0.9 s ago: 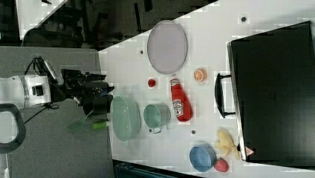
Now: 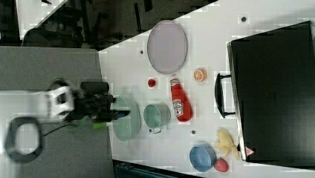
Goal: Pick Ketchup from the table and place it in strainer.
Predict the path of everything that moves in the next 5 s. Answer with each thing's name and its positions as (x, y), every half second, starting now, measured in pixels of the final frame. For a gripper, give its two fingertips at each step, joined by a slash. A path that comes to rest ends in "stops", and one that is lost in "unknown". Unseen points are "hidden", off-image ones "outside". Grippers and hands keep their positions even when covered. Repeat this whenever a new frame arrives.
red ketchup bottle: (181, 101) (181, 101) (181, 101) (180, 102) (180, 104) (157, 102) (133, 100) (109, 98) (102, 109) (102, 117) (112, 117)
black robot gripper: (130, 113)/(116, 100) (150, 108)/(139, 100) (170, 103)/(163, 99) (182, 105)/(176, 103) (192, 110)/(187, 108) (169, 108)/(164, 106) (146, 106)/(141, 104) (123, 104)/(118, 103) (115, 115)/(110, 114) (109, 120)/(104, 119) (107, 116)/(100, 113)

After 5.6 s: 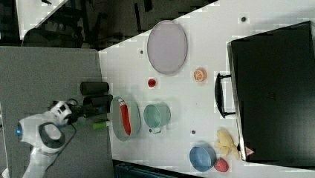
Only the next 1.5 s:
black robot gripper: (105, 111)/(95, 106) (96, 101)/(83, 90) (109, 107)/(95, 88) (118, 111)/(104, 87)

